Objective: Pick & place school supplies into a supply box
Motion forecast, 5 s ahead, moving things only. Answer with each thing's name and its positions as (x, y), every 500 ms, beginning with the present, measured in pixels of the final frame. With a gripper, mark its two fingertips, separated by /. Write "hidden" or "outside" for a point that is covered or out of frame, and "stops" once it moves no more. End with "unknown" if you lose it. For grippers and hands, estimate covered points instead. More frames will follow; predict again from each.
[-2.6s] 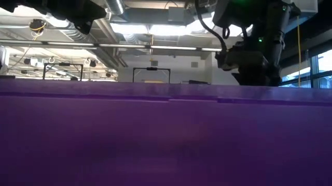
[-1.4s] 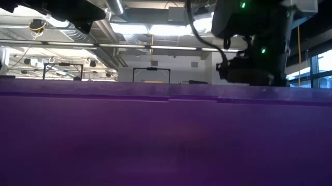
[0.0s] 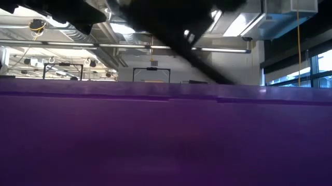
robot's left gripper: (106, 18)/(105, 17) (106, 19)/(105, 18) (106, 18)/(105, 18) (106, 18)/(105, 17) (106, 19)/(105, 17) (106, 22)/(105, 21) (111, 33)/(110, 32) (112, 36)/(111, 35) stops
robot's right gripper: (132, 33)/(130, 41) (125, 112)/(124, 115) (128, 113)/(126, 118) (164, 57)/(163, 68) (234, 111)/(236, 109) (264, 114)/(268, 114) (274, 125)/(278, 125) (259, 122)/(271, 123) (260, 132)/(270, 131) (264, 132)/(268, 132) (246, 116)/(248, 117)

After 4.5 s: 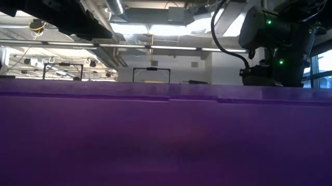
yellow highlighter: hidden hidden hidden (233, 1) (193, 38) (183, 81) (187, 120) (185, 150) (183, 160) stops
robot's right gripper: (264, 132)/(268, 132) (246, 116)/(248, 117) (184, 25)/(184, 29) outside (224, 65)/(217, 74) (218, 98)/(212, 104) (237, 159)/(230, 160) (236, 156)/(225, 158) (221, 94)/(210, 107) (230, 89)/(225, 93) (235, 92)/(232, 96)

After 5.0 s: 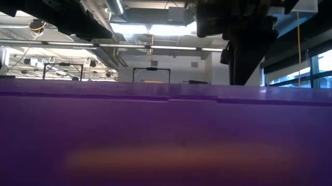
robot's right gripper: (235, 92)/(232, 96) (255, 93)/(257, 95) (268, 114)/(272, 114) (263, 114)/(271, 114) (266, 122)/(273, 120) (269, 129)/(275, 127) (270, 130)/(273, 129) (269, 129)/(271, 129) (269, 129)/(270, 129) (241, 106)/(241, 106) (181, 31)/(181, 31)

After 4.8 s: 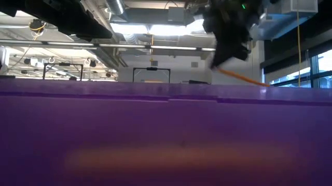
yellow highlighter: (183, 160) (183, 160) (183, 160) (186, 160) (201, 160) (216, 161) (222, 161) stops
orange pencil: (244, 78) (221, 39) (214, 49) (179, 63) hidden hidden hidden hidden hidden hidden hidden
robot's left gripper: (112, 36)/(111, 35) (112, 36)/(111, 35) (112, 36)/(111, 35) (112, 36)/(111, 35) (112, 36)/(111, 35) (112, 36)/(111, 35) (112, 35)/(111, 34) (112, 35)/(112, 34) (114, 32)/(113, 30) (115, 33)/(111, 23) (126, 57)/(128, 55)
robot's right gripper: (210, 71)/(211, 72) outside outside (116, 32)/(116, 33) (114, 85)/(114, 86) (118, 96)/(118, 97) (163, 74)/(163, 75) (203, 60)/(202, 60) (237, 77)/(236, 78) (247, 60)/(246, 60) (245, 61)/(244, 61)

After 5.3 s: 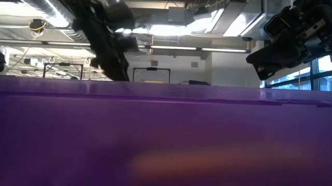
yellow highlighter: (222, 161) (222, 161) (222, 161) (222, 161) (222, 161) (222, 161) (222, 161) (222, 161) (219, 156) (214, 151) (210, 158)
yellow pencil: hidden hidden hidden hidden hidden hidden (179, 57) (189, 48) hidden hidden hidden
purple supply box: (170, 135) (170, 135) (170, 135) (170, 135) (170, 135) (170, 135) (170, 135) (170, 135) (169, 133) (168, 128) (167, 132)
robot's left gripper: (131, 88)/(129, 89) (131, 114)/(129, 115) (129, 122)/(128, 123) (127, 125)/(126, 125) (122, 118)/(122, 118) (123, 108)/(123, 107) (134, 79)/(134, 77) (128, 48)/(127, 46) (111, 106)/(111, 105) (103, 130)/(102, 127) (114, 109)/(113, 100)
robot's right gripper: (245, 62)/(244, 62) (245, 63)/(245, 63) (245, 63)/(245, 64) (246, 66)/(245, 66) (247, 68)/(246, 68) stops

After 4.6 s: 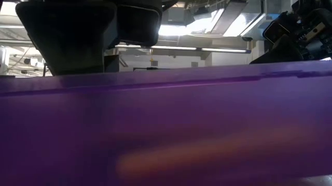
yellow highlighter: (213, 150) (209, 160) (206, 165) stops
purple supply box: (168, 127) (167, 133) (166, 136) stops
robot's left gripper: (101, 131)/(99, 126) (126, 87)/(125, 77) (129, 26)/(123, 21) (118, 33)/(117, 31) (109, 55)/(108, 54) stops
robot's right gripper: (247, 69)/(246, 69) (247, 69)/(246, 69) (246, 67)/(246, 68) (239, 60)/(238, 60) (235, 62)/(233, 68) (226, 81)/(230, 84) (215, 94)/(220, 96) (214, 115)/(218, 115) (215, 121)/(220, 122) (221, 125)/(223, 124) (223, 125)/(223, 125)

